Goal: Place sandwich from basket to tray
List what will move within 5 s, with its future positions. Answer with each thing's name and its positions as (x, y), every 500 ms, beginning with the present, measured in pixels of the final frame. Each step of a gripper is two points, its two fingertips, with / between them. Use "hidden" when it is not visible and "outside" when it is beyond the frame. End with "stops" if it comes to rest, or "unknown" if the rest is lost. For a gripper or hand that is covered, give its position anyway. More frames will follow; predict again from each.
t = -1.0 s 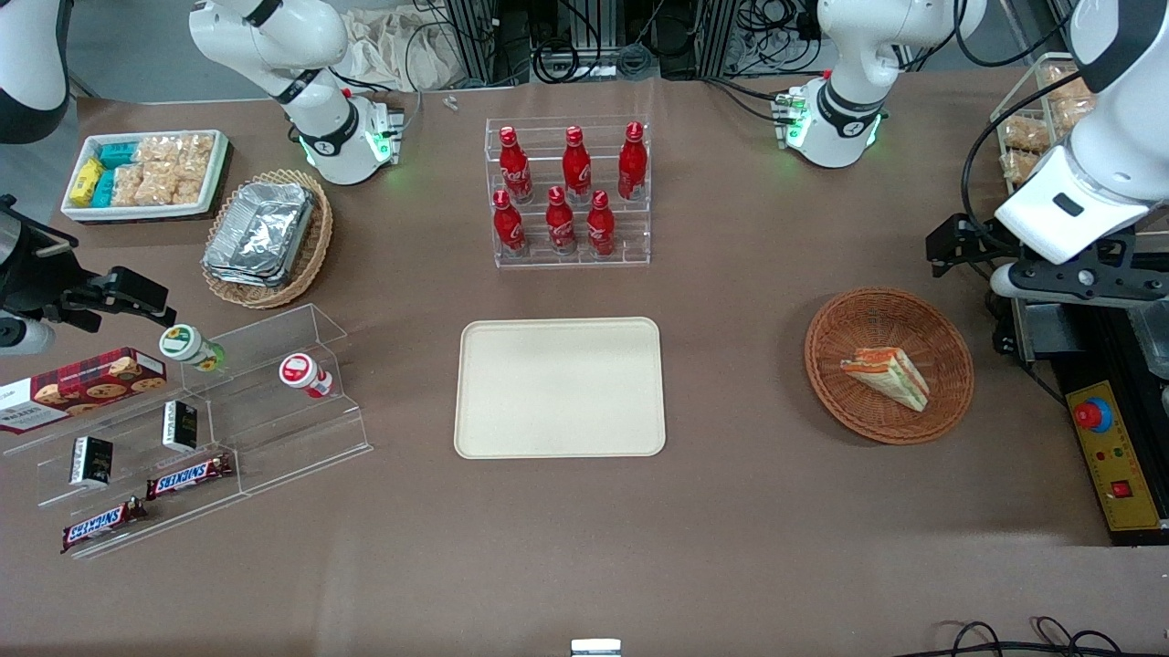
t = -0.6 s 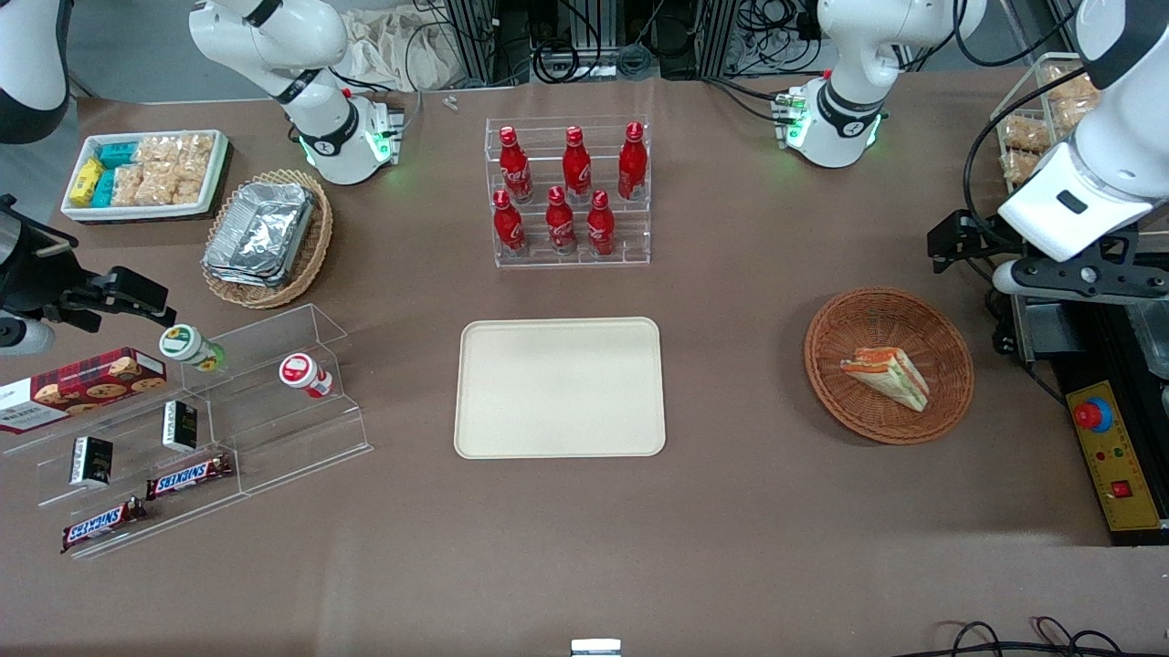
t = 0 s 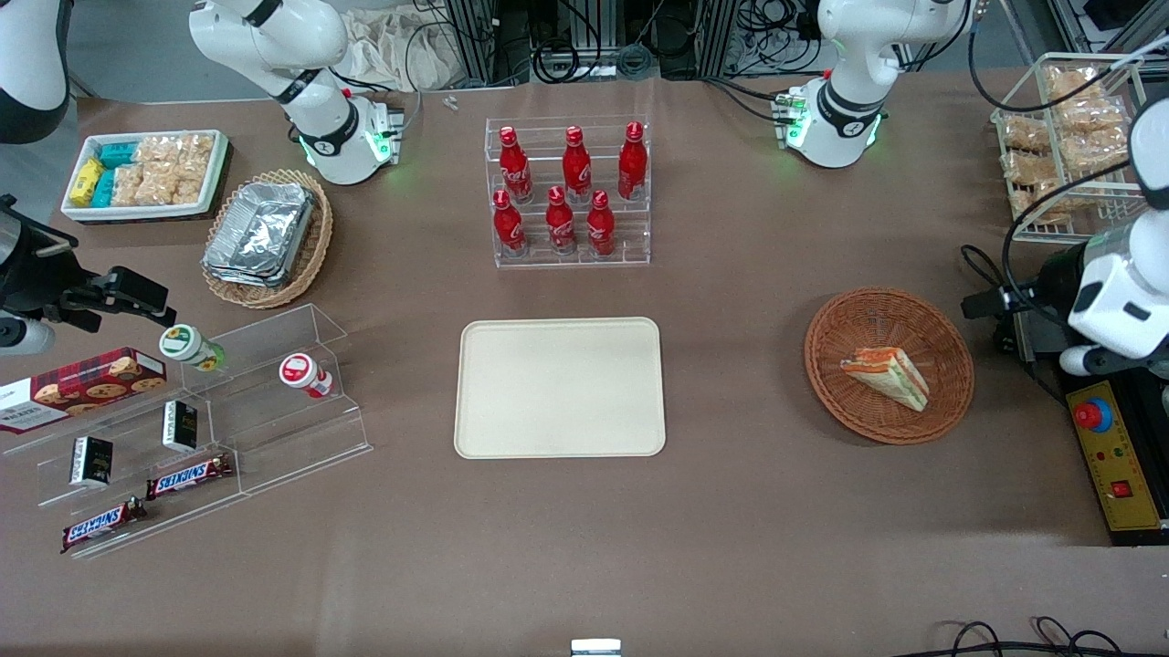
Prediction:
wrapped triangular sandwich: (889, 376) (889, 376) (889, 376) (889, 376) (892, 375) (881, 355) (808, 338) (713, 351) (647, 374) (630, 378) (630, 378)
gripper: (965, 313)/(1028, 298) (929, 359)/(972, 325) (901, 380)/(928, 338) (887, 387)/(911, 346) (886, 380)/(899, 357) (905, 349)/(916, 337) (797, 311)/(806, 308) (694, 322)/(703, 323) (642, 359)/(650, 360) (624, 365)/(645, 368) (634, 363)/(688, 361)

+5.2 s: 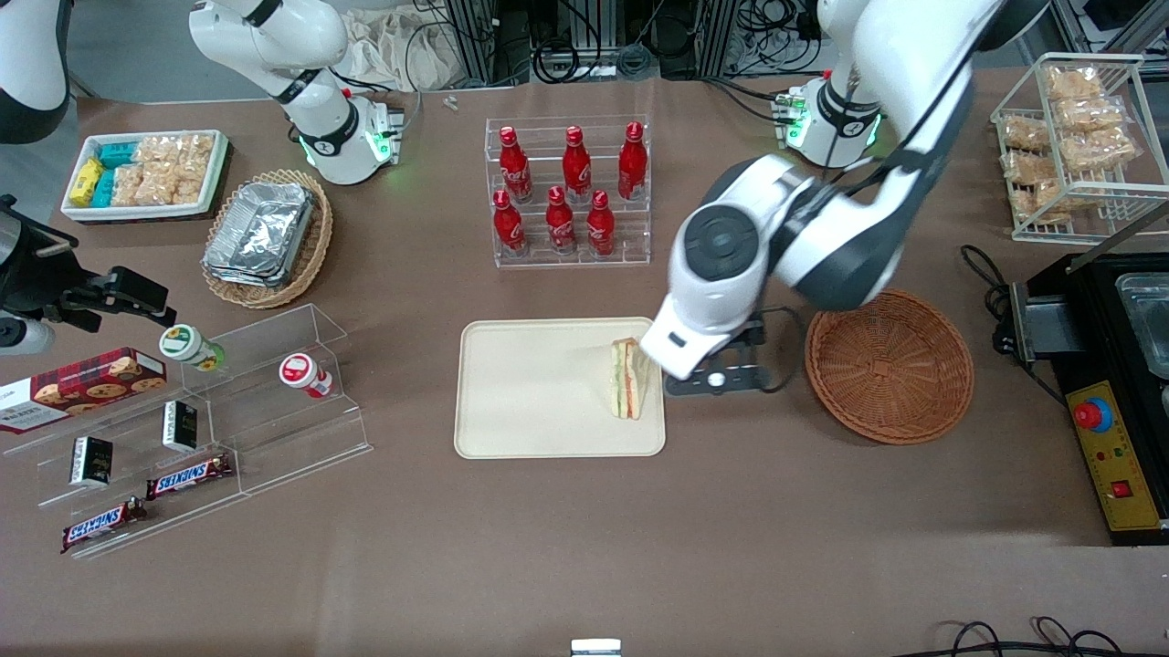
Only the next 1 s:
gripper: (678, 355)/(738, 349) (795, 324)/(865, 320) (911, 292)/(986, 285)

